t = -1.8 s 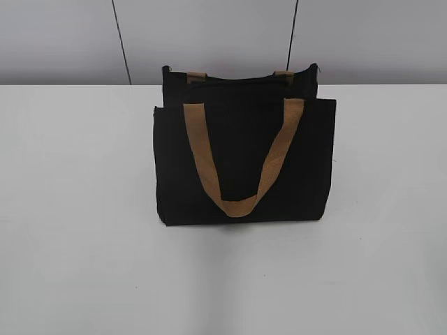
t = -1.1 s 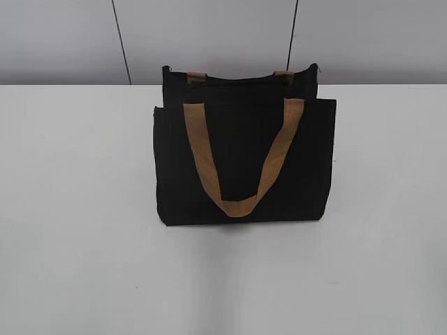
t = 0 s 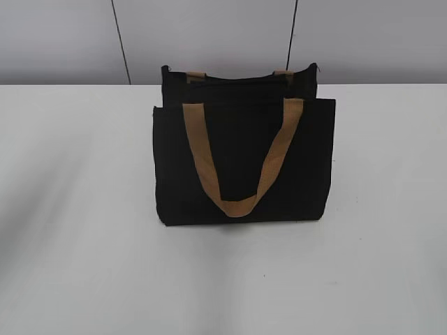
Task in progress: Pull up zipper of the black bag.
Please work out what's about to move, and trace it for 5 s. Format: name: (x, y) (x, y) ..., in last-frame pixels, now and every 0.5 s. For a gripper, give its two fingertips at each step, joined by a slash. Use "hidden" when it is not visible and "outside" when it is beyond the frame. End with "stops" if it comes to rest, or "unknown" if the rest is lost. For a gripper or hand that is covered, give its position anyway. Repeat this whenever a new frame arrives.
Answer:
robot's left gripper: outside (53, 41)/(69, 42) (105, 119)/(119, 123) (126, 155)/(142, 163) (156, 160)/(168, 170) (165, 156)/(175, 167) (172, 150)/(180, 159) (175, 156)/(179, 159) (174, 164)/(179, 169) (168, 150)/(168, 151) (142, 80)/(143, 80)

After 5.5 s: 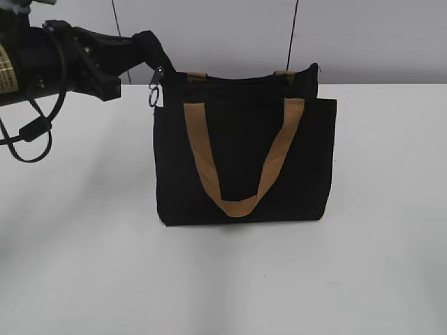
metal zipper pull with ring: (155, 87) (158, 81) (161, 86) (165, 83) (168, 79) (169, 77) (170, 76) (168, 74) (167, 67) (169, 61) (177, 61)
robot's left gripper: (142, 49)/(142, 49) (139, 39)/(140, 39) (143, 41)/(143, 41) (141, 32)/(142, 33) (143, 27)/(144, 27) (145, 22)/(146, 23) (146, 22)/(146, 22) (145, 24)/(146, 24) (143, 28)/(144, 29) (117, 77)/(118, 77) (108, 88)/(109, 88)
robot's right gripper: outside outside (303, 141)/(317, 125) (195, 108)/(208, 93) (172, 107)/(185, 93) (168, 109)/(181, 96) (160, 104)/(173, 91) (157, 98)/(171, 88) (168, 88)/(169, 88) (168, 71)/(168, 71) (184, 66)/(184, 66)

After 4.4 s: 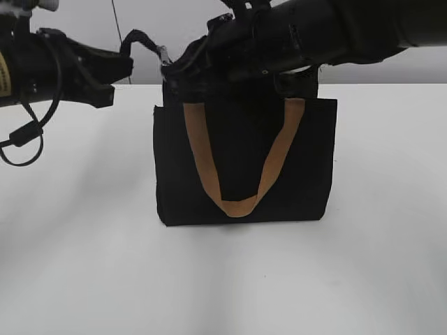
metal zipper pull with ring: (166, 61) (175, 61) (187, 68) (211, 78) (242, 83) (277, 83) (299, 85) (292, 89) stops
robot's left gripper: (130, 62)/(131, 62) (110, 86)/(110, 87) (97, 96)/(98, 97) (93, 99)/(93, 100) (93, 99)/(93, 100) (93, 100)/(94, 100) (98, 101)/(114, 106) (34, 121)/(63, 120) outside/(3, 129) outside outside
robot's right gripper: (168, 80)/(168, 80) (172, 70)/(172, 70) (199, 65)/(199, 65) (218, 93)/(218, 93) (270, 84)/(270, 84) (310, 80)/(310, 80) (303, 88)/(318, 86) (300, 93)/(321, 90) (314, 116)/(338, 106) (408, 191)/(436, 170) (139, 10)/outside

